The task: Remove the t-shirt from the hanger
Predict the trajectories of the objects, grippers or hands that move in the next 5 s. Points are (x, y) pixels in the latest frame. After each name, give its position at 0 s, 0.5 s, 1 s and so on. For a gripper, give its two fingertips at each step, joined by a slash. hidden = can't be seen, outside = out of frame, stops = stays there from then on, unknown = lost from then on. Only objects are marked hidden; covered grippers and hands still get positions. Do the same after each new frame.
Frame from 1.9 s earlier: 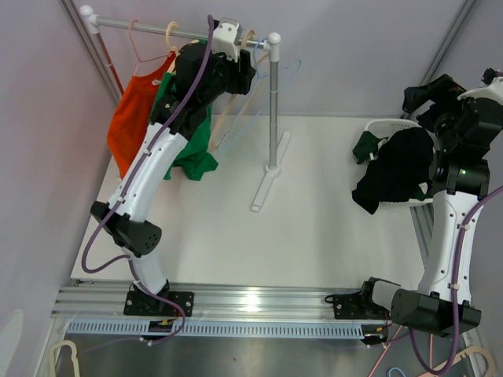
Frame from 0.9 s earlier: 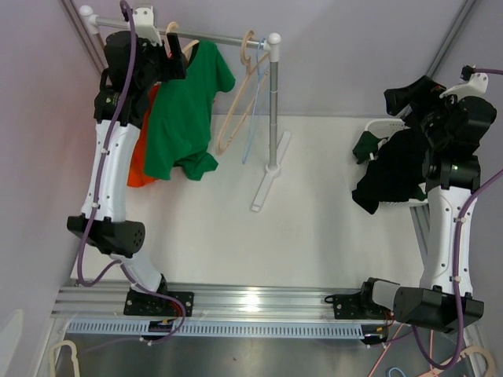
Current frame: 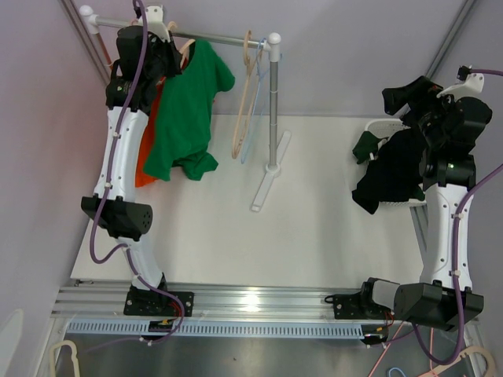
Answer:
green t-shirt: (185, 115) (188, 113) (180, 118) (175, 131) (173, 148) (182, 162) (190, 174) (197, 182) (204, 196) (246, 207) (311, 174)
thick cream hanger: (175, 71) (176, 71) (164, 72) (160, 90) (160, 114) (169, 126) (174, 131) (166, 165) (151, 223) (156, 223) (169, 183)
robot's left gripper: (177, 56)/(179, 56) (178, 55)/(178, 55) (163, 50)/(163, 50) (152, 63)/(152, 63) (153, 91)/(153, 91) (166, 101)/(166, 101) (184, 116)/(184, 116) (165, 103)/(165, 103) (152, 201)/(152, 201) (146, 203)/(146, 203) (175, 153)/(175, 153)
robot's right gripper: (386, 90)/(410, 100) (384, 90)/(409, 99) (304, 115)/(328, 107) (211, 185)/(222, 155) (174, 211)/(182, 182) (166, 215)/(166, 215) (179, 279)/(179, 279) (209, 237)/(209, 237) (225, 210)/(225, 210) (253, 193)/(253, 193) (332, 72)/(332, 72)

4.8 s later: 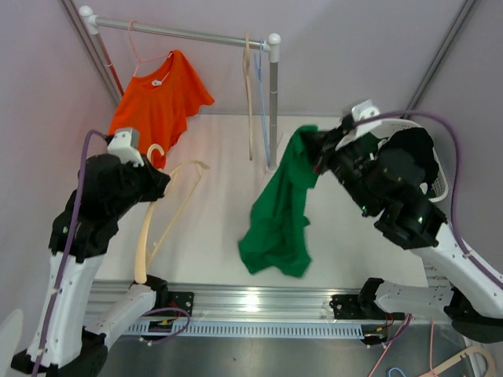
green t-shirt: (281, 210) (356, 118) (431, 64) (425, 146) (412, 157) (409, 159) (409, 160) (413, 159) stops
thick cream hanger: (163, 209) (178, 143) (193, 122) (200, 106) (209, 99) (209, 92) (217, 84) (221, 89) (227, 92) stops
robot's left gripper: (168, 176)/(168, 176) (178, 114)/(178, 114) (193, 95)/(193, 95) (196, 80)/(196, 80) (210, 71)/(210, 71) (219, 63)/(219, 63) (229, 56)/(229, 56) (237, 62)/(238, 63) (208, 62)/(238, 72) (92, 40)/(129, 37) (126, 64)/(151, 58)
robot's right gripper: (302, 129)/(302, 129) (385, 11)/(385, 11) outside (455, 94)/(455, 94) (388, 169)/(388, 169) (400, 139)/(405, 143) (401, 127)/(423, 143) (414, 106)/(439, 125) (411, 95)/(438, 114) (391, 83)/(418, 99) (388, 83)/(416, 98)

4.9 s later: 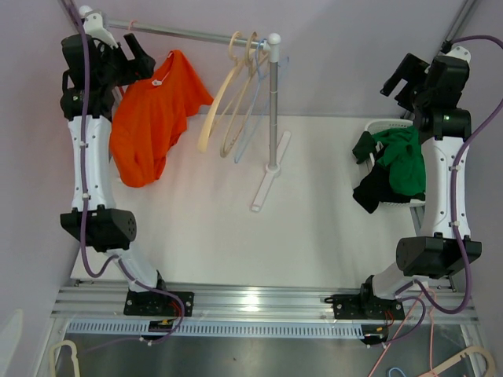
orange t-shirt: (154, 116) (154, 116) (154, 116) (157, 114) (164, 107) (165, 116) (172, 161) (178, 175) (183, 182) (191, 197) (197, 199)
thick cream hanger: (225, 92) (228, 94) (231, 95) (232, 95) (233, 96) (236, 96) stops
pink wire hanger: (145, 72) (145, 72) (145, 72) (146, 69) (151, 60) (141, 60) (146, 104) (155, 113) (162, 118) (175, 127) (179, 122)
robot's left gripper: (126, 67)/(153, 61) (128, 55)/(148, 50) (136, 58)/(147, 55) (147, 59)/(147, 59) (151, 51)/(151, 51) (139, 35)/(139, 35) (148, 86)/(148, 86) (161, 98)/(161, 98) (167, 102)/(167, 102) (170, 100)/(170, 100) (171, 90)/(171, 90)
robot's right gripper: (387, 84)/(416, 99) (389, 83)/(418, 98) (389, 83)/(418, 99) (386, 88)/(415, 103) (384, 91)/(412, 105) (370, 91)/(400, 99) (273, 143)/(294, 121) (211, 222)/(221, 191) (191, 210)/(199, 196) (204, 219)/(204, 219) (223, 252)/(223, 252)

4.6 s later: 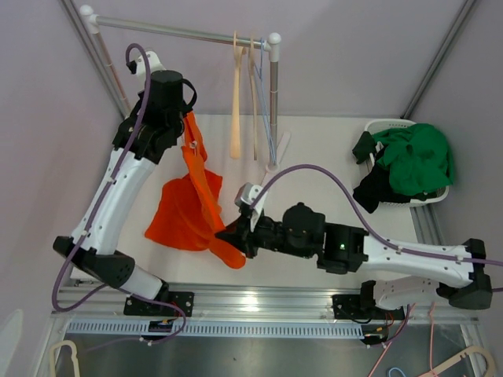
orange t-shirt: (193, 201) (198, 198) (210, 214) (244, 202) (294, 172) (372, 106) (414, 118) (395, 143) stops
pink wire hanger: (179, 130) (179, 119) (178, 177) (164, 186) (164, 165) (167, 120) (172, 101) (176, 99) (181, 96) (194, 80) (210, 76)
robot's left gripper: (172, 100)/(172, 100) (168, 88)/(168, 88) (181, 138)/(181, 138) (141, 155)/(141, 155) (173, 131)/(173, 131) (171, 100)/(171, 100) (168, 71)/(168, 71) (180, 75)/(180, 75) (184, 69)/(184, 69) (202, 42)/(202, 42) (218, 47)/(218, 47)
robot's right gripper: (215, 233)/(215, 233) (223, 254)/(223, 254) (237, 212)/(237, 212) (285, 181)/(285, 181) (339, 86)/(339, 86) outside (469, 54)/(469, 54) (409, 160)/(416, 166) (433, 107)/(457, 126) (422, 103)/(449, 123) (410, 102)/(438, 120)

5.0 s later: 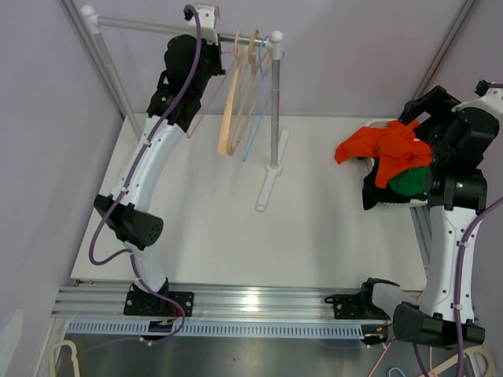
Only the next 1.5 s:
pink wire hanger: (211, 76) (218, 88) stops
robot's left gripper: (219, 47)/(219, 47) (223, 71)/(226, 72) (176, 65)/(211, 67) (157, 146)/(186, 143)
robot's right gripper: (410, 103)/(438, 120) (398, 106)/(425, 122) (386, 109)/(414, 124) (337, 129)/(364, 136)

